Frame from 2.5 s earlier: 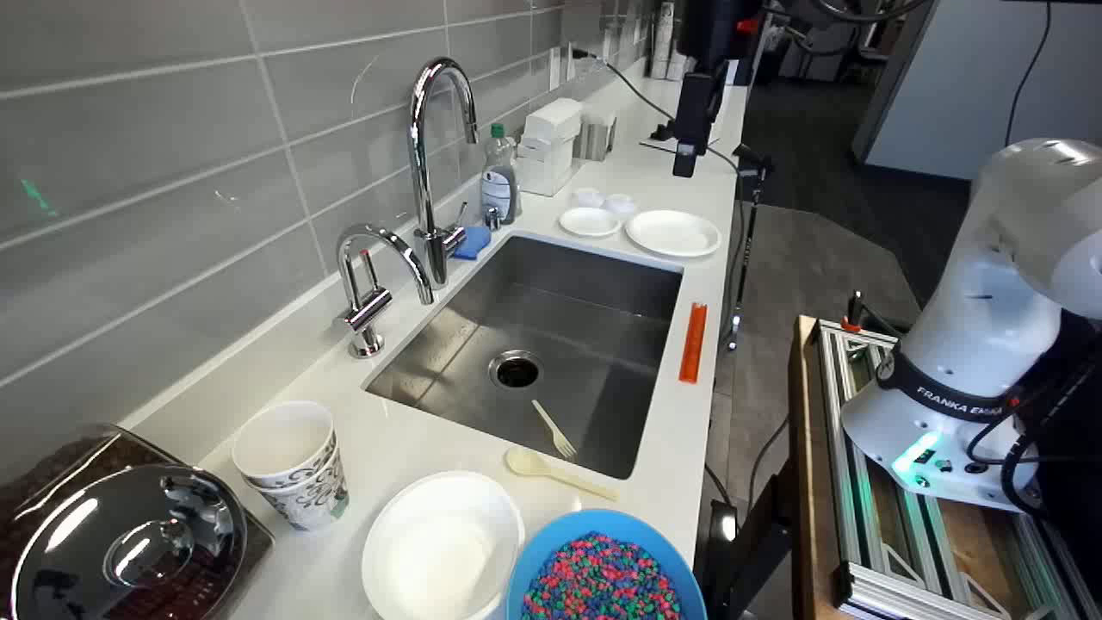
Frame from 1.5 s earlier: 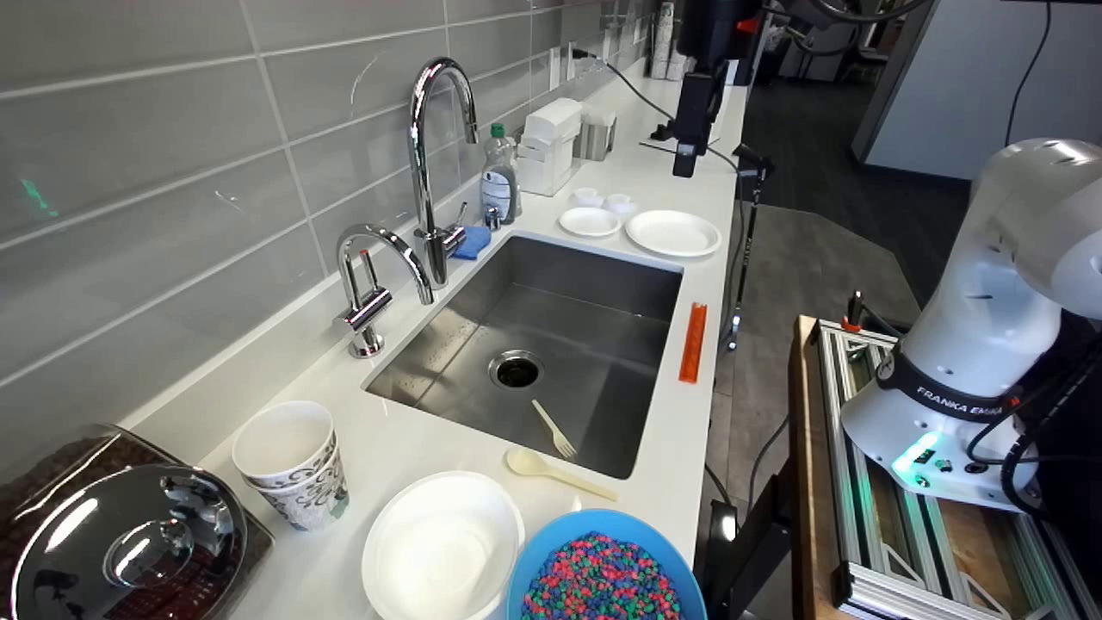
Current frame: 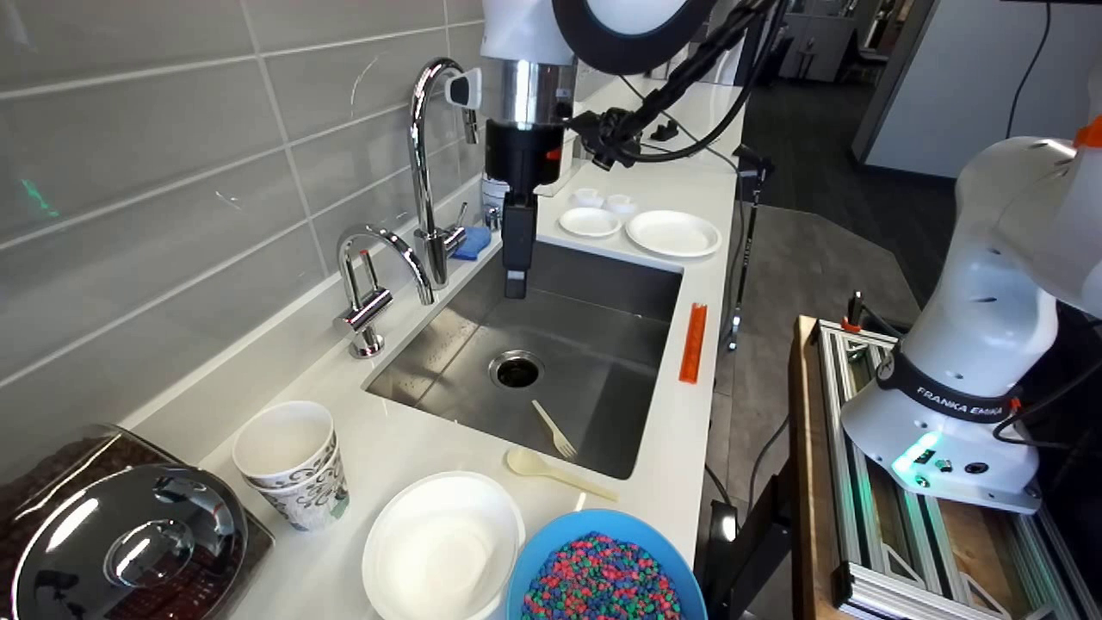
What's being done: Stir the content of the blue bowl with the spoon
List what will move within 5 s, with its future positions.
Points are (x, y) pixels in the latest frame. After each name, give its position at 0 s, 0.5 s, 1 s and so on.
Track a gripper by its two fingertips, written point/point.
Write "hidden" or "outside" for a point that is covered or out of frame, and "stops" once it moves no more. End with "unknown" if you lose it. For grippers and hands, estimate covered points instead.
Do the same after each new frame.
gripper: (517, 261)/(516, 295) (515, 275)/(513, 310) (515, 275)/(513, 310) (527, 301)/(527, 339) (540, 348)/(538, 395) (550, 371)/(551, 424) (553, 392)/(556, 446) (555, 399)/(559, 454) (551, 421)/(556, 479) (551, 436)/(550, 494) (558, 443)/(557, 502)

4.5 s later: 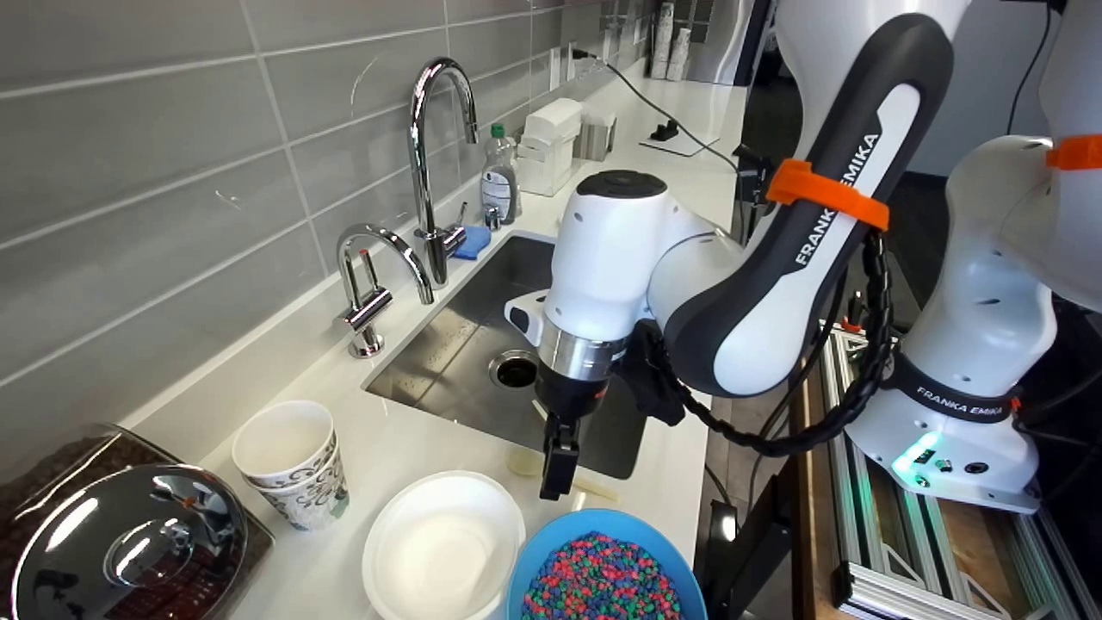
cream plastic spoon: (554, 474) (554, 474) (554, 474) (554, 471) (555, 457) (561, 430) (575, 391) (580, 384) (581, 413) (587, 440) (616, 458)
gripper: (551, 435)/(549, 494) (558, 443)/(557, 502) (560, 447)/(558, 498) (557, 458)/(556, 475) (555, 461)/(554, 470) (563, 417)/(562, 426) (578, 367)/(581, 378) (578, 368)/(587, 377) (575, 412)/(587, 419) (578, 433)/(590, 438) (599, 446)/(611, 450)

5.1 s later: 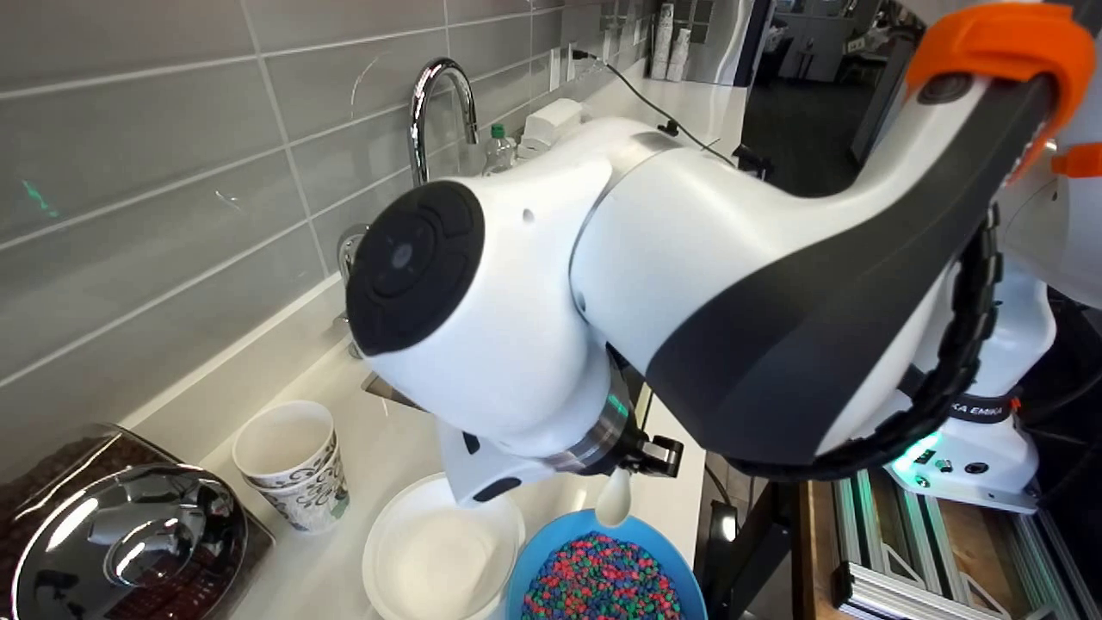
cream plastic spoon: (623, 463) (644, 480) hidden hidden hidden hidden (630, 520) hidden hidden hidden hidden
blue bowl of colorful beads: (604, 582) (604, 582) (604, 582) hidden hidden hidden hidden hidden (601, 582) (586, 580) (568, 579)
gripper: (614, 452)/(628, 456) (632, 474)/(646, 477) (607, 491)/(621, 492) (609, 503)/(623, 503) (603, 528)/(617, 531) (618, 518)/(632, 522) (625, 522)/(639, 527) (612, 526)/(624, 532) (596, 535)/(608, 542) (582, 544)/(594, 553) (566, 554)/(577, 563)

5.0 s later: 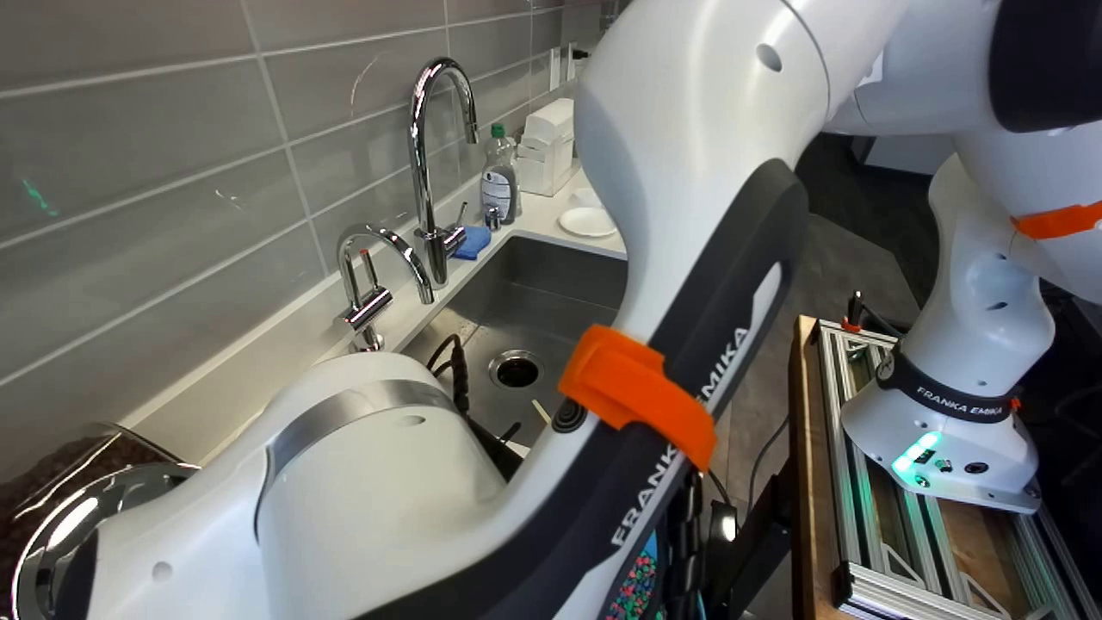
gripper: (566, 554)/(577, 563) (546, 568)/(556, 578) (535, 566)/(545, 576) (525, 559)/(535, 569) (530, 539)/(539, 550) (533, 528)/(542, 538) (527, 529)/(536, 539) (528, 524)/(538, 535) (534, 514)/(544, 525) (529, 522)/(539, 532) (526, 520)/(536, 531)

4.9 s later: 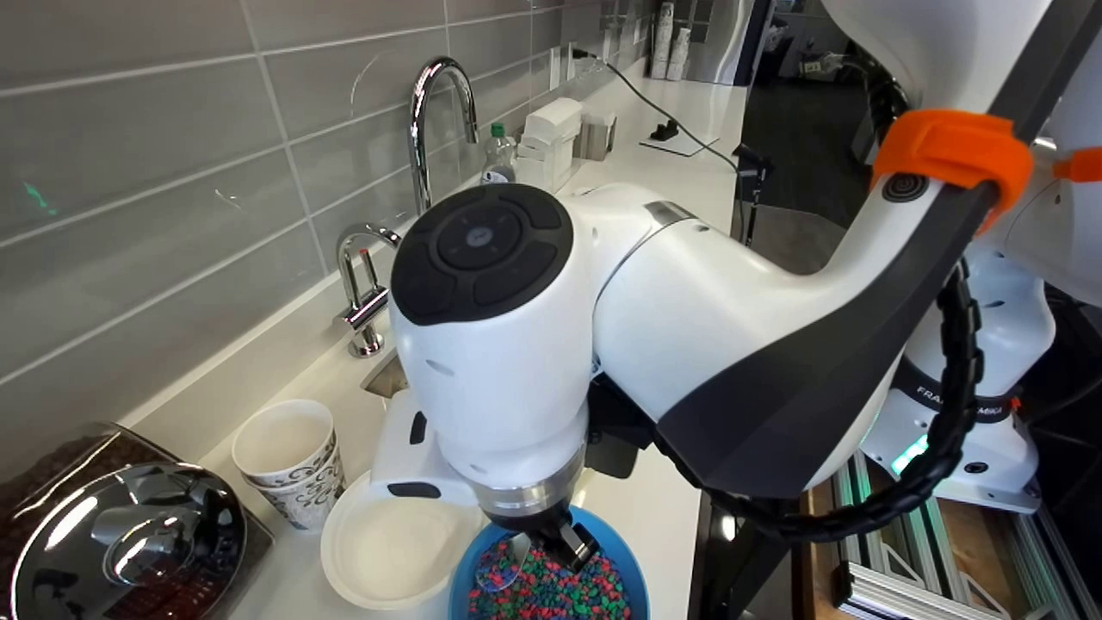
cream plastic spoon: (535, 529) (524, 522) (513, 501) (494, 460) (480, 438) (465, 442) (461, 447) (447, 451) hidden hidden hidden
gripper: (528, 522)/(538, 532) (520, 510)/(530, 521) (509, 491)/(519, 501) (491, 449)/(500, 459) (477, 424)/(486, 433) (466, 430)/(475, 438) (463, 430)/(473, 438) (455, 428)/(465, 435) (449, 421)/(459, 428) (446, 410)/(457, 417) (445, 405)/(455, 412)

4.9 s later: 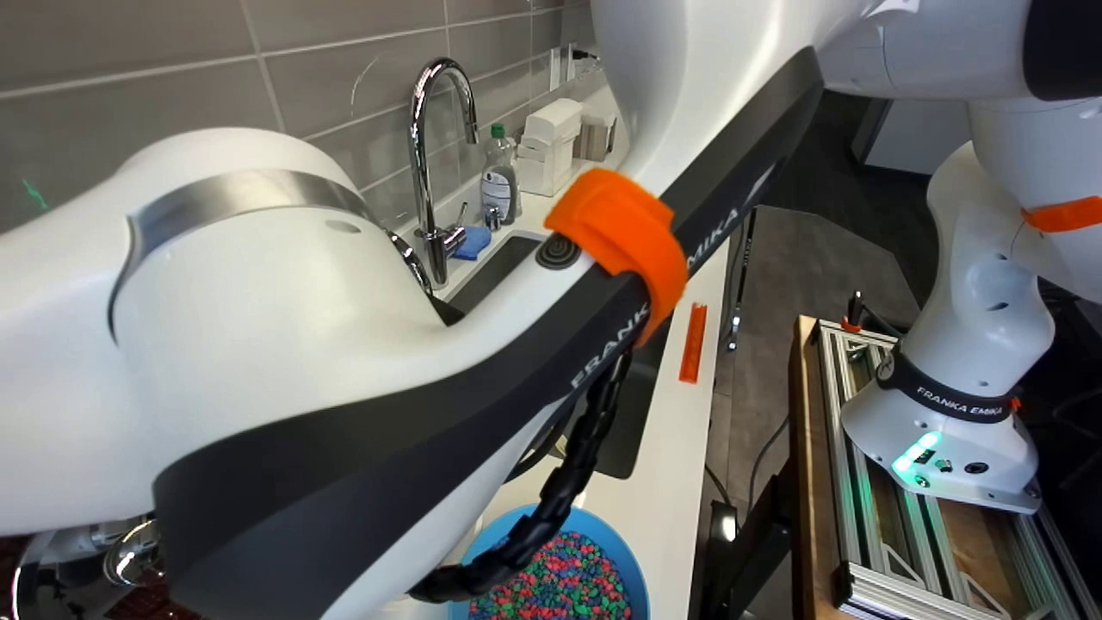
cream plastic spoon: hidden (439, 412) (439, 413) (434, 413) (429, 413) (426, 407) (421, 408) (417, 408) (422, 400) (423, 390) hidden
gripper: (445, 406)/(455, 413) (445, 397)/(456, 404) (439, 396)/(450, 402) (434, 391)/(446, 397) (432, 389)/(444, 394) (422, 382)/(434, 388) (409, 377)/(422, 383) (408, 379)/(422, 384) (419, 373)/(433, 378) (422, 365)/(436, 370) (420, 400)/(433, 405)

